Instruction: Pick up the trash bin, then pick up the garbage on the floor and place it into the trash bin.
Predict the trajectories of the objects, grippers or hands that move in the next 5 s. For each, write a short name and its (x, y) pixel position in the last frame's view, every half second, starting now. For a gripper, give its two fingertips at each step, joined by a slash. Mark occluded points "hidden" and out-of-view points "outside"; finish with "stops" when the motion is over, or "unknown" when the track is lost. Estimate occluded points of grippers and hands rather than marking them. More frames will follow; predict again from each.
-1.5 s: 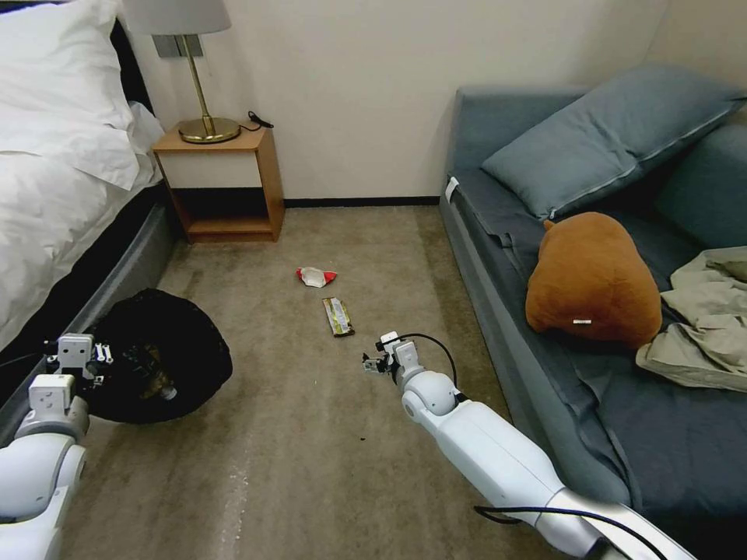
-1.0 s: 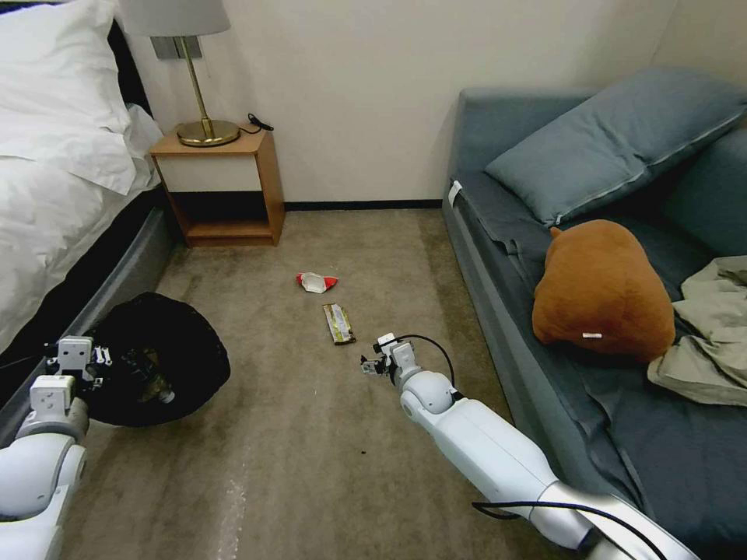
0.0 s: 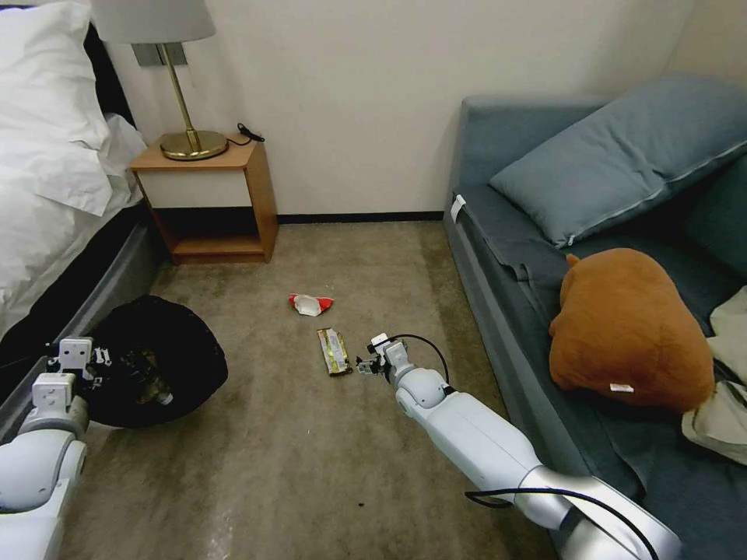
trash bin with black liner: (151, 362) (150, 364) (150, 366) (150, 369) (152, 378) (149, 385) (143, 390) (134, 395) (128, 395) stops
yellow and brown snack wrapper: (334, 351) (333, 371) (332, 390) (330, 413) (329, 443) (327, 458) stops
crushed red and white paper cup: (310, 304) (308, 319) (306, 334) (303, 351) (301, 372) (299, 382) stops
robot's left gripper: (96, 336)/(99, 336) (96, 338)/(100, 339) (96, 339)/(99, 339) (96, 342)/(99, 342) (99, 347)/(102, 348) (101, 357)/(104, 357) (87, 367)/(90, 367) (79, 368)/(83, 368) (74, 371)/(77, 371) stops
robot's right gripper: (390, 341)/(358, 358) (390, 341)/(358, 358) (389, 340)/(358, 358) (389, 341)/(357, 359) (387, 342)/(356, 360) (378, 342)/(348, 362) (346, 356)/(317, 383) (327, 391)/(299, 424) (332, 409)/(306, 443) (337, 424)/(313, 459) (336, 432)/(313, 467)

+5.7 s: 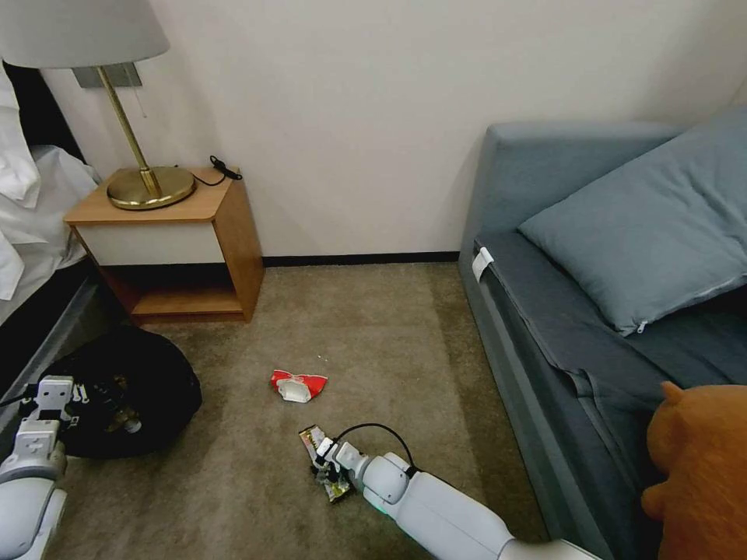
trash bin with black liner: (125, 392) (124, 390) (126, 387) (137, 383) (149, 377) (160, 369) (166, 363) (184, 364) (206, 356) (199, 359) (180, 361)
yellow and brown snack wrapper: (326, 463) (334, 452) (341, 421) (307, 381) (265, 349) (224, 331) (208, 342) (194, 339) (179, 344) (196, 345) (184, 347)
robot's left gripper: (69, 369)/(73, 369) (68, 366)/(72, 366) (71, 363)/(74, 363) (83, 362)/(86, 362) (100, 356)/(103, 356) (112, 346)/(115, 346) (111, 342)/(115, 342) (126, 350)/(129, 349) (146, 345)/(149, 344) (140, 348)/(143, 347) (123, 348)/(126, 348)
robot's right gripper: (333, 444)/(317, 468) (332, 440)/(328, 446) (335, 414)/(335, 414) (309, 379)/(309, 380) (256, 332)/(256, 332) (205, 321)/(205, 322) (205, 339)/(205, 339) (184, 330)/(184, 330) (166, 336)/(166, 336) (200, 338)/(183, 352) (232, 331)/(195, 362)

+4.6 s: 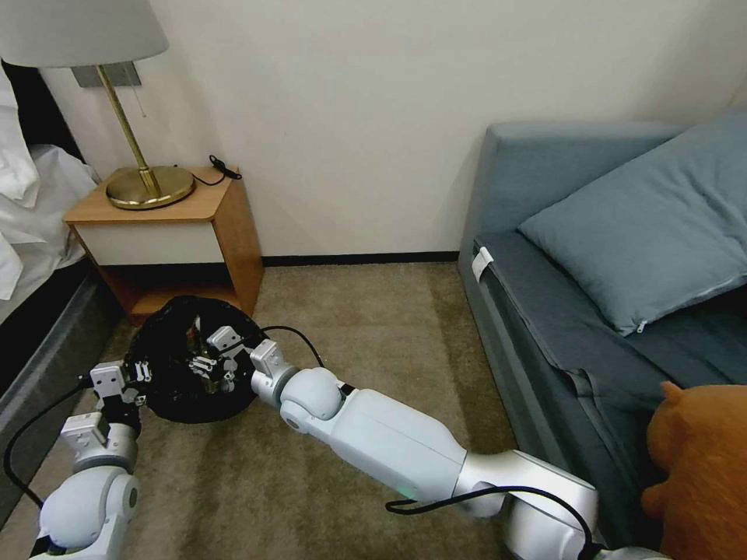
trash bin with black liner: (197, 359) (175, 362) (157, 365) (138, 368) (125, 374) (126, 380) (123, 388) (121, 397) (118, 404) stops
yellow and brown snack wrapper: (198, 344) (181, 348) (172, 350) (163, 353) (158, 357) (159, 362) (157, 370) (154, 378) (151, 387) stops
crushed red and white paper cup: hidden hidden hidden hidden (298, 385) (298, 385) (298, 385) (296, 393) (294, 403) (291, 416) (289, 432)
robot's left gripper: (139, 348)/(142, 347) (113, 349)/(116, 349) (78, 354)/(81, 354) (59, 349)/(62, 349) (60, 355)/(63, 355) (60, 362)/(63, 362) (65, 370)/(68, 370) (57, 382)/(60, 382) (56, 391)/(60, 391) stops
robot's right gripper: (204, 335)/(181, 353) (240, 329)/(203, 361) (289, 335)/(255, 363) (325, 357)/(296, 384) (327, 368)/(298, 395) (326, 372)/(298, 400) (322, 379)/(294, 408) (321, 377)/(294, 406) (315, 383)/(288, 414) (306, 394)/(279, 426) (300, 412)/(274, 447)

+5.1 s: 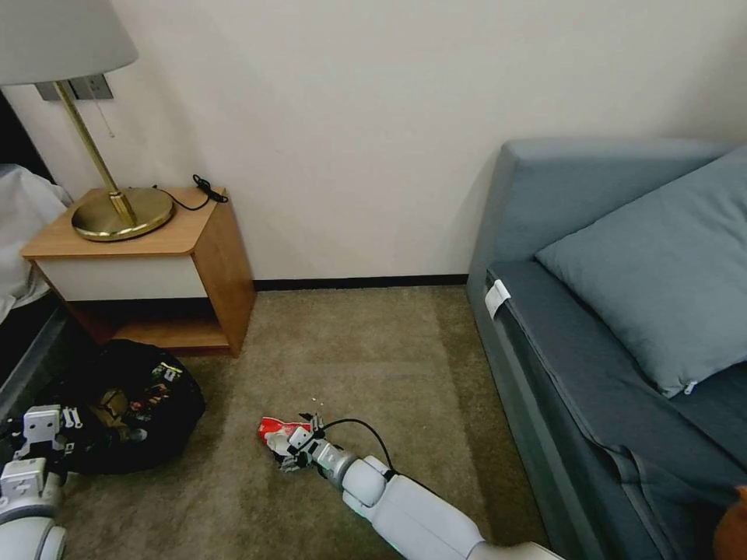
trash bin with black liner: (124, 407) (125, 409) (124, 411) (122, 414) (132, 410) (150, 399) (178, 383) (193, 379) (191, 382) (171, 395) (151, 413)
yellow and brown snack wrapper: (156, 390) (156, 391) (155, 394) (154, 396) (164, 394) (183, 381) (211, 363) (226, 361) (222, 361) (199, 369) (175, 381)
crushed red and white paper cup: (288, 435) (289, 435) (290, 434) (287, 418) (254, 373) (225, 331) (204, 324) (198, 361) (202, 388) (188, 402) (168, 415)
robot's left gripper: (61, 391)/(64, 390) (62, 394)/(65, 393) (61, 396)/(64, 396) (52, 400)/(56, 399) (56, 405)/(60, 405) (89, 380)/(92, 379) (121, 366)/(124, 366) (135, 363)/(138, 363) (135, 369)/(138, 368) (103, 399)/(105, 397) (85, 432)/(87, 429)
robot's right gripper: (300, 415)/(274, 450) (307, 422)/(286, 454) (301, 432)/(293, 445) (299, 427)/(299, 428) (294, 402)/(294, 403) (236, 332)/(236, 332) (214, 332)/(214, 332) (213, 361)/(213, 361) (230, 362)/(211, 375) (295, 319)/(255, 343) (331, 329)/(291, 350)

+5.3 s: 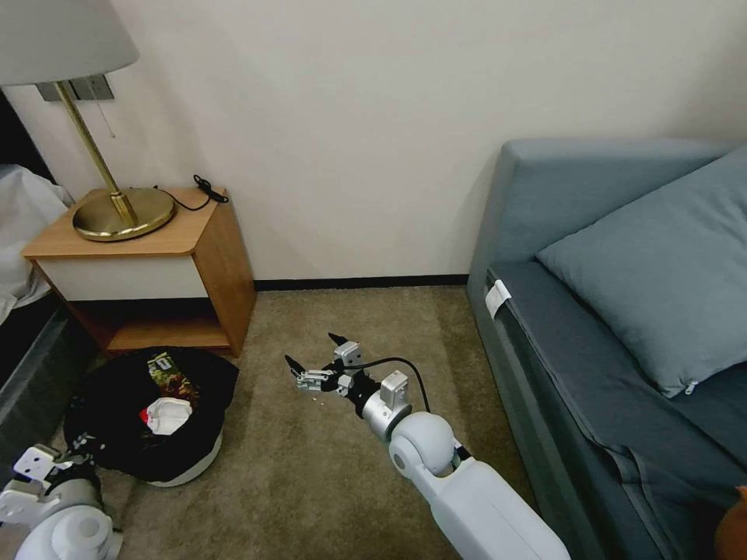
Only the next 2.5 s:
robot's left gripper: (82, 435)/(84, 432) (58, 443)/(82, 417) outside/(52, 413) (38, 372)/(110, 365) (124, 359)/(182, 361) (170, 351)/(222, 356)
robot's right gripper: (329, 337)/(288, 359) (331, 336)/(290, 357) (340, 327)/(299, 340) (372, 320)/(331, 326) (399, 323)/(359, 326) (410, 327)/(370, 328)

